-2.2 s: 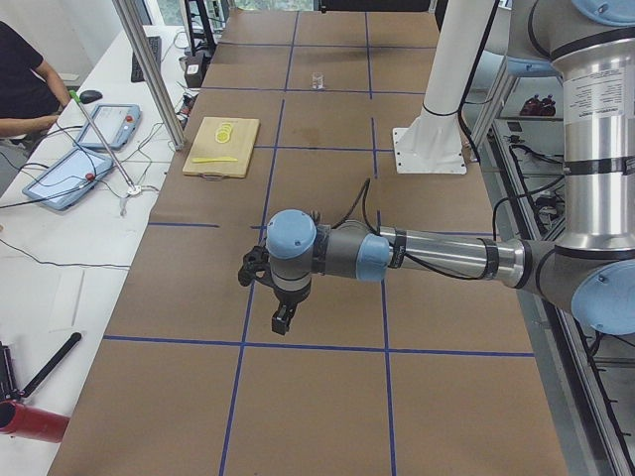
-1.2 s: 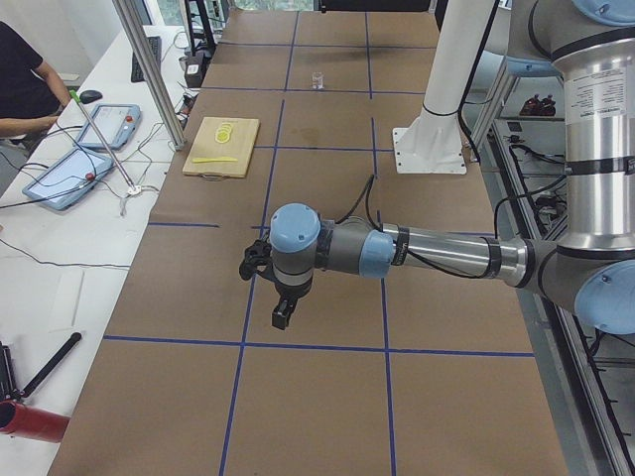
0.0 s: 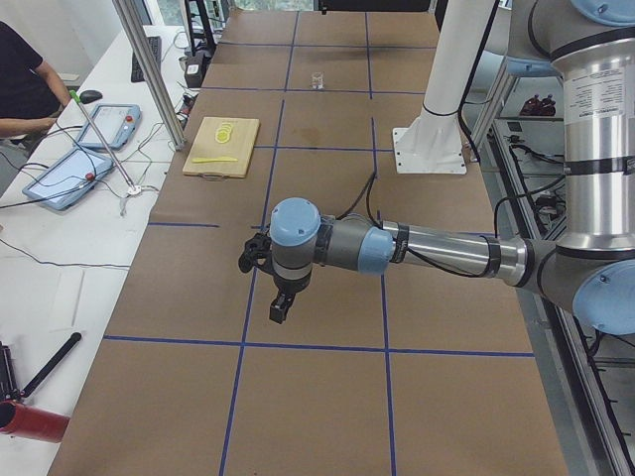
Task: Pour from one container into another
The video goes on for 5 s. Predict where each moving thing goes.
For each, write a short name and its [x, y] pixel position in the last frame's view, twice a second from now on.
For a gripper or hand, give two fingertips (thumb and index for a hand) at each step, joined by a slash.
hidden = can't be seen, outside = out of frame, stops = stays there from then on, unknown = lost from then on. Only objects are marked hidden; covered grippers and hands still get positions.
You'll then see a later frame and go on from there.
robot's left gripper: [282, 317]/[299, 286] [280, 316]/[297, 285] [276, 313]/[296, 284] [269, 281]/[287, 255] [263, 241]/[282, 220] [277, 211]/[291, 190] [288, 211]/[299, 191] [311, 217]/[318, 196] [322, 220]/[328, 199] [323, 226]/[329, 205] [324, 230]/[329, 209]

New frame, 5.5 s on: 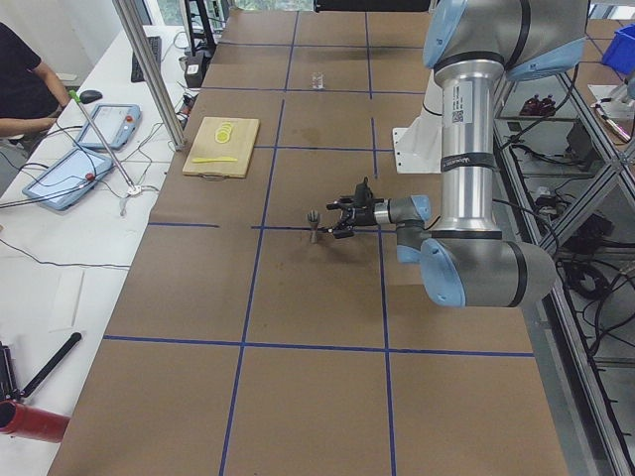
steel jigger: [314, 226] [314, 226] [314, 226] [314, 226] [314, 226] [313, 225] [313, 222] [312, 211] [312, 197] [312, 188] [312, 185]
robot's left gripper: [321, 230]/[326, 209] [314, 236]/[318, 215] [312, 238]/[316, 218] [310, 240]/[314, 221] [309, 237]/[311, 223] [308, 235]/[311, 224] [307, 230]/[308, 226] [306, 218]/[307, 213] [306, 202]/[307, 198] [306, 194]/[308, 189] [306, 189]/[308, 184]
robot's right gripper: [317, 15]/[316, 8] [317, 15]/[316, 8] [317, 15]/[316, 8] [317, 15]/[316, 8] [317, 15]/[316, 8] [317, 15]/[316, 8] [317, 15]/[316, 8] [316, 14]/[315, 8] [312, 20]/[309, 15] [313, 45]/[311, 40] [321, 62]/[319, 56]

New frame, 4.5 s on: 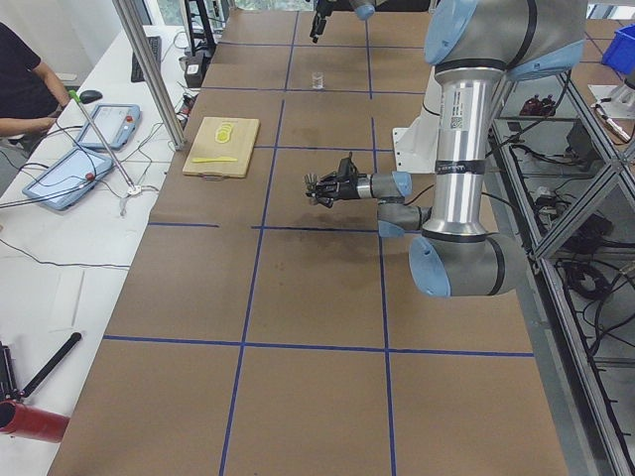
robot's right gripper: [313, 44]/[311, 39] [321, 62]/[319, 55] [329, 69]/[327, 59] [331, 79]/[329, 66] [329, 84]/[328, 71] [329, 85]/[328, 73] [328, 88]/[327, 76] [323, 88]/[323, 76] [318, 90]/[318, 79] stops

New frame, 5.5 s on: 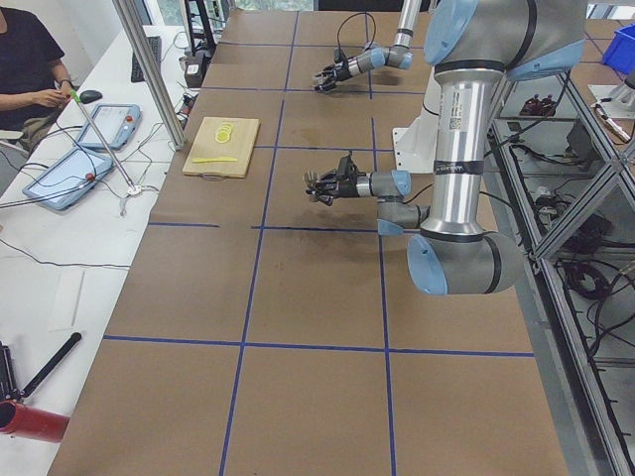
steel jigger: [312, 186] [312, 186] [312, 180] [312, 164] [313, 148] [310, 139] [307, 131] [307, 125] [307, 120] stops
human hand on the left: [65, 93]/[70, 97] [62, 93]/[67, 99] [30, 69]/[40, 75] [47, 79]/[55, 85] [64, 89]/[70, 96] [67, 87]/[72, 94] [69, 85]/[75, 91] [69, 87]/[75, 93] [68, 92]/[73, 97] [70, 88]/[75, 94] [73, 84]/[78, 90]
robot's left gripper: [306, 192]/[308, 187] [307, 191]/[308, 187] [307, 187]/[308, 183] [308, 163]/[309, 159] [306, 153]/[308, 150] [305, 143]/[308, 140] [303, 135]/[305, 133] [302, 130]/[304, 127] [302, 126]/[304, 124] stops
robot's right gripper: [313, 90]/[314, 79] [312, 89]/[312, 82] [309, 87]/[309, 81] [302, 88]/[301, 82] [300, 88]/[299, 80] [301, 86]/[299, 77] stops

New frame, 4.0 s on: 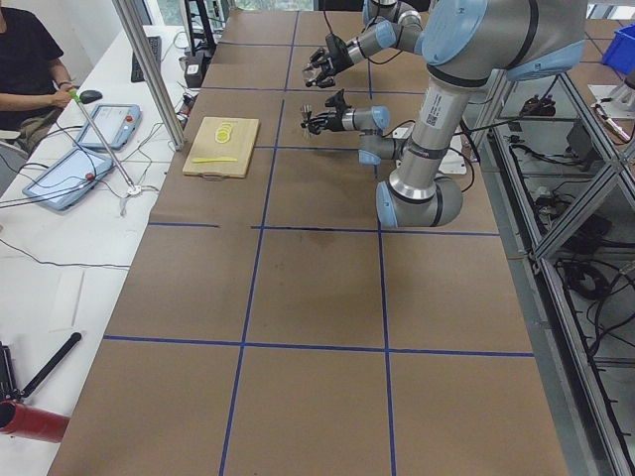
human hand on the left: [68, 92]/[73, 97] [71, 88]/[76, 93] [73, 84]/[78, 89] [67, 93]/[71, 98] [60, 97]/[65, 101] [57, 98]/[62, 102] outside outside outside outside [61, 79]/[71, 85]

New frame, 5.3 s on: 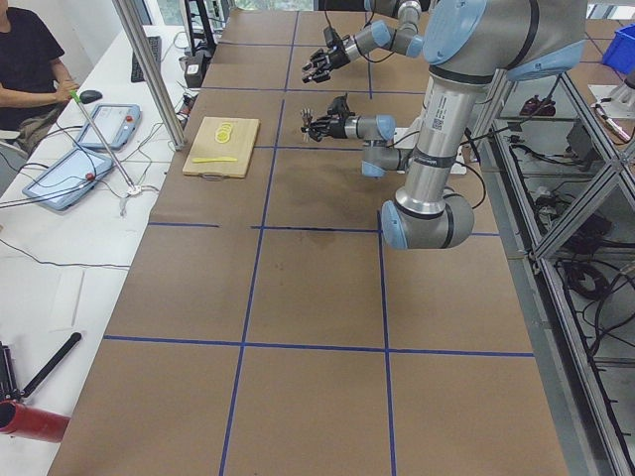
steel jigger: [307, 125] [307, 157] [308, 190] [309, 219] [309, 224] [310, 226] [312, 226] stops
human hand on the left: [69, 89]/[75, 94] [69, 92]/[74, 96] [68, 95]/[73, 98] [68, 97]/[72, 100] [68, 93]/[74, 97] [70, 89]/[76, 93] [72, 85]/[79, 89] [72, 87]/[78, 91] [71, 91]/[76, 95] [67, 100]/[71, 103] [65, 104]/[68, 107]
robot's left gripper: [302, 130]/[304, 127] [303, 162]/[305, 158] [303, 201]/[305, 196] [303, 224]/[305, 219] [303, 231]/[305, 226] [304, 231]/[306, 226] [308, 231]/[310, 226] [309, 231]/[311, 226] [309, 231]/[311, 226] [310, 231]/[312, 226] [311, 236]/[317, 222]

